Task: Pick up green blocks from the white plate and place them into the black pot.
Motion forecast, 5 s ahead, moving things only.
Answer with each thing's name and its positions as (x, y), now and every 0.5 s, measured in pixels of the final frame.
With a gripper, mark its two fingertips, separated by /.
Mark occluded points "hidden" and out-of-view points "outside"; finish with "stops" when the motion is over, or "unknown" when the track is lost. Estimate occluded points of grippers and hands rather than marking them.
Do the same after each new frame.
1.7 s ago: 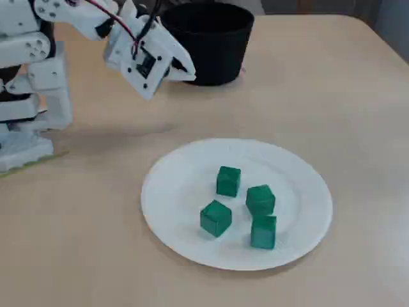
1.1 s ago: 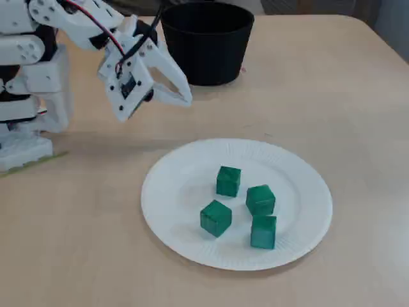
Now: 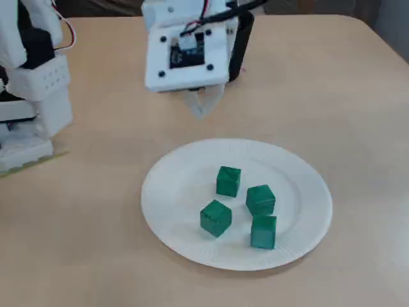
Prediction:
green block: (261, 200) (261, 200) (261, 200) (261, 200) hidden hidden hidden (267, 31) (218, 0) hidden hidden
gripper: (204, 118)/(204, 118) (186, 152)/(208, 152) (202, 179)/(257, 178) (234, 184)/(288, 180) (242, 194)/(291, 191) (245, 210)/(268, 210) (257, 177)/(275, 176) (236, 4)/outside outside (207, 16)/outside (219, 69)/(219, 69)

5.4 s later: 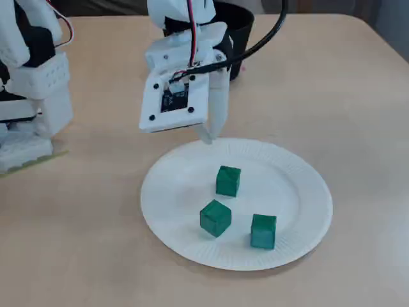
green block: (228, 182) (228, 182) (230, 182) (238, 181) (248, 148) (259, 20) hidden hidden hidden hidden hidden
gripper: (214, 143)/(214, 143) (187, 161)/(224, 162) (203, 168)/(244, 170) (218, 186)/(252, 188) (253, 171)/(268, 170) outside (218, 8)/outside (207, 14)/outside (218, 94)/(218, 94) (184, 166)/(184, 166) (189, 188)/(231, 209)

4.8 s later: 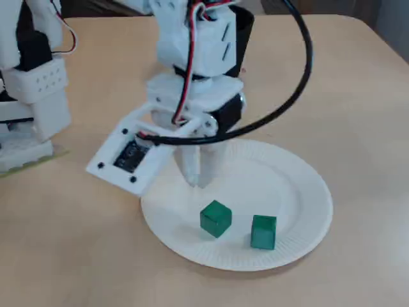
green block: (216, 218) (216, 218) (216, 218) (226, 199) (245, 75) hidden hidden hidden hidden hidden hidden
gripper: (193, 185)/(197, 187) (180, 194)/(230, 223) (197, 209)/(240, 233) (203, 213)/(217, 221) (271, 76)/(286, 68) outside outside (209, 5)/outside (228, 50)/(228, 49) (210, 155)/(210, 155) (225, 205)/(225, 205)

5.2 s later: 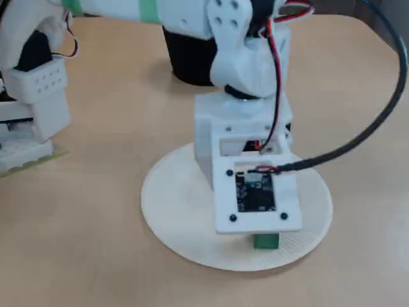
green block: (267, 232) hidden hidden (294, 70) hidden hidden hidden hidden hidden hidden hidden
gripper: (232, 211)/(259, 210) (234, 220)/(303, 222) (243, 234)/(263, 236) (277, 172)/(296, 171) outside outside outside outside (187, 66)/(187, 66) (176, 104)/(176, 104) (175, 104)/(175, 104)

